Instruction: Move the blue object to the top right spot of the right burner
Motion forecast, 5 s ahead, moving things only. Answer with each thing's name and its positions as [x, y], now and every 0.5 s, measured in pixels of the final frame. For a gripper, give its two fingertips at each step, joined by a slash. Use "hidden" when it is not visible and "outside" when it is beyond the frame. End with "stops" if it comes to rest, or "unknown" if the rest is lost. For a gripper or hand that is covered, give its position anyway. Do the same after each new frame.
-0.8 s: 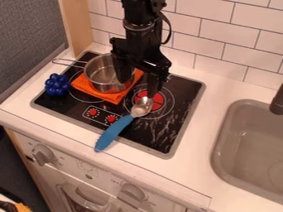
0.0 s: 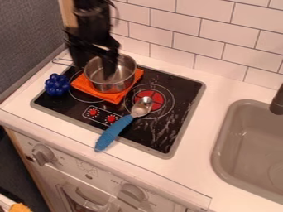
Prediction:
blue toy berry cluster: [57, 85] [57, 85] [57, 85] [55, 84] [57, 76] [67, 59] [107, 53] [176, 69] [176, 84] [167, 90] [170, 89]
black robot gripper: [80, 69]/[108, 78] [47, 64]/[75, 73] [39, 67]/[67, 77] [36, 77]/[63, 86] [41, 79]/[68, 86] [54, 62]/[80, 70] [96, 57]/[120, 66] [164, 70]/[187, 80] [163, 83]/[186, 95] [153, 86]/[179, 101] [156, 84]/[184, 100]

